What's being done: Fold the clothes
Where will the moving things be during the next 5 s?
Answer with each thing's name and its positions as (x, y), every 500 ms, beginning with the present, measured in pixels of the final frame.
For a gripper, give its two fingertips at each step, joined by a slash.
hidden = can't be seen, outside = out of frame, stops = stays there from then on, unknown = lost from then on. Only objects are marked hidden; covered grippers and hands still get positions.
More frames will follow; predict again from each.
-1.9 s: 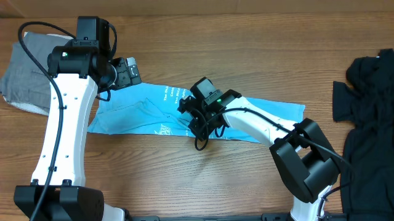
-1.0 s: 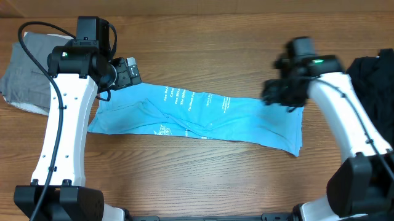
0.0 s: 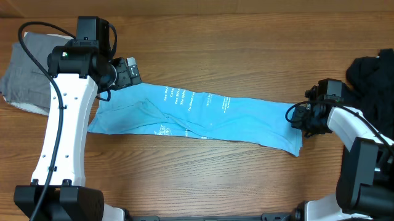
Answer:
blue printed T-shirt: (194, 117) (194, 117) (201, 116) (198, 115) (191, 114) (186, 113) stops
robot's right gripper: (292, 122)/(302, 125) (292, 124)/(300, 126) (303, 124)/(303, 124) (324, 108)/(324, 108) (271, 101)/(272, 102) (222, 98)/(222, 98) (205, 104)/(206, 104) (182, 103)/(196, 105) (226, 101)/(226, 101) (217, 113)/(217, 113) (195, 134)/(199, 134)

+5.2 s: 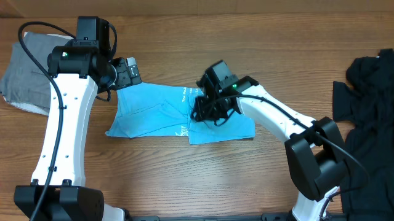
blue printed T-shirt: (184, 114) (184, 114) (184, 114) (184, 114) (184, 114) (184, 114) (185, 114) (222, 112) (231, 111) (216, 110) (210, 112)
robot's right gripper: (191, 117)/(196, 117) (182, 106)/(196, 104) (192, 100)/(192, 100) (200, 102)/(202, 102) (261, 92)/(274, 96) (248, 111)/(259, 115) (249, 117)/(249, 117) (295, 107)/(295, 107) (290, 92)/(290, 92) (236, 94)/(236, 94) (197, 102)/(198, 102)

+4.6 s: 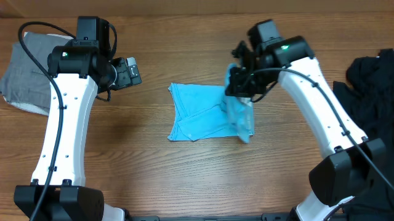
blue printed T-shirt: (213, 110) (209, 112) (206, 114) stops
robot's left gripper: (101, 88)/(134, 78) (101, 88)/(134, 78) (101, 88)/(134, 78) (101, 88)/(134, 78) (101, 88)/(134, 78) (101, 88)/(134, 78) (101, 88)/(134, 78) (105, 88)/(137, 77) (162, 124)/(191, 119) (165, 132)/(193, 123) (166, 138)/(190, 128)
robot's right gripper: (225, 94)/(226, 94) (191, 107)/(194, 106) (172, 112)/(184, 109) (184, 132)/(184, 132) (181, 99)/(181, 99) (183, 97)/(184, 96) (275, 65)/(302, 78) (285, 64)/(312, 79) stops

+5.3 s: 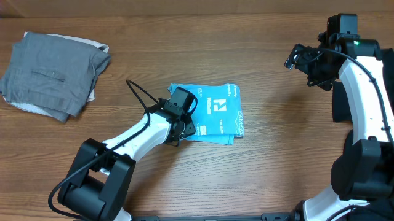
blue printed T-shirt: (206, 114) (197, 105) (167, 77) (115, 42) (64, 31) (45, 35) (50, 30) (52, 46) (53, 61) (54, 69) (54, 69)
robot's left gripper: (176, 134)/(187, 129) (177, 106)/(178, 106) (146, 71)/(147, 71) (98, 19)/(99, 18) (24, 13)/(25, 12) outside (47, 53)/(48, 52) (43, 78)/(44, 77) (33, 97)/(47, 82) (49, 96)/(52, 93) (62, 96)/(62, 95)

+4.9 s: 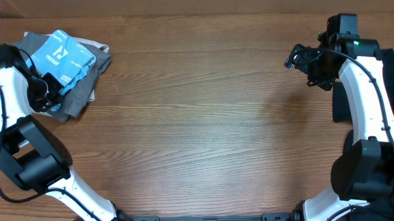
robot's left gripper: (62, 101)/(63, 100) (60, 45)/(71, 37) (63, 54)/(90, 33) stops
robot's right gripper: (285, 64)/(312, 79) (285, 64)/(312, 79) (285, 64)/(312, 79) (285, 64)/(312, 79) (285, 64)/(312, 79) (285, 64)/(312, 79) (286, 64)/(312, 79) (309, 49)/(340, 65) (345, 78)/(384, 89) (360, 168)/outside (338, 197)/(376, 194)

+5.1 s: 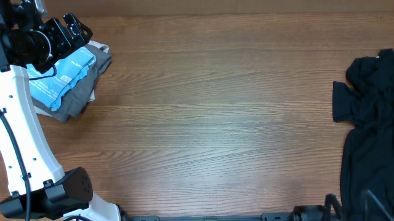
robot's left gripper: (63, 54)/(90, 33) (63, 54)/(90, 33) (63, 54)/(90, 33) (63, 54)/(90, 33) (63, 54)/(90, 33) (63, 54)/(90, 33) (63, 54)/(90, 33) (63, 54)/(90, 33) (57, 56)/(88, 36) (33, 132)/(90, 141) (52, 201)/(103, 213)
robot's right gripper: (330, 192)/(367, 189) (312, 136)/(345, 134) (298, 119)/(328, 116) (294, 119)/(322, 118) (284, 123)/(315, 122) (275, 128)/(309, 122) stops

